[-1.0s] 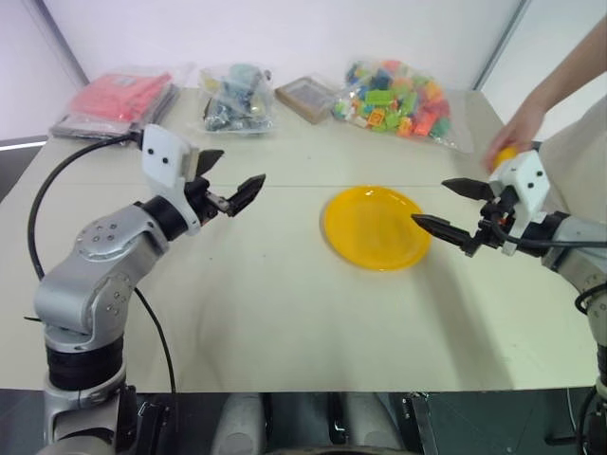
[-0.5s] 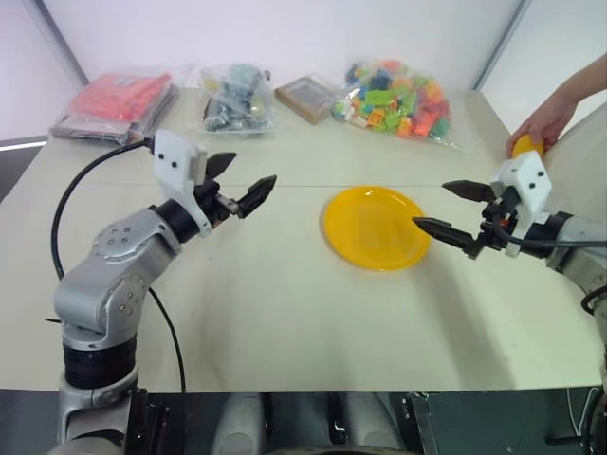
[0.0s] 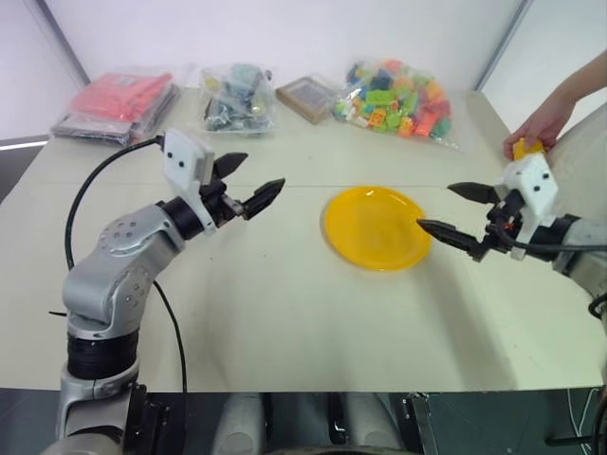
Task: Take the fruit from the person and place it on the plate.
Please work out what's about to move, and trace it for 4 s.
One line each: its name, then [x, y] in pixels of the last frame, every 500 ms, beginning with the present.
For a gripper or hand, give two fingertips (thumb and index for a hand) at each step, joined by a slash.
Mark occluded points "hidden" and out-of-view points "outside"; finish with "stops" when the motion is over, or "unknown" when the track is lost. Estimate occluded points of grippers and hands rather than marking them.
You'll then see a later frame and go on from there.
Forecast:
yellow mango: [527, 156] [470, 118] [310, 78] [277, 63] [277, 66] [299, 102] [335, 160] [361, 196] [366, 203]
left gripper: [249, 155]/[285, 178] [250, 150]/[287, 173] [260, 128]/[298, 148] [269, 98]/[309, 108] [270, 83]/[309, 84] [294, 111]/[326, 117] [331, 163]/[354, 181] [361, 204]/[377, 232] [323, 138]/[350, 164]
right gripper: [447, 187]/[416, 221] [448, 186]/[417, 219] [449, 177]/[415, 211] [443, 155]/[408, 190] [441, 156]/[406, 190] [448, 167]/[410, 200] [458, 180]/[417, 213] [468, 191]/[422, 222] [455, 191]/[413, 222]
person's hand: [525, 148]/[507, 156] [464, 107]/[439, 107] [293, 69]/[275, 58] [252, 46]/[239, 40] [254, 47]/[241, 41] [315, 76]/[304, 69] [417, 122]/[409, 114] [496, 158]/[490, 149] [495, 158]/[489, 149]

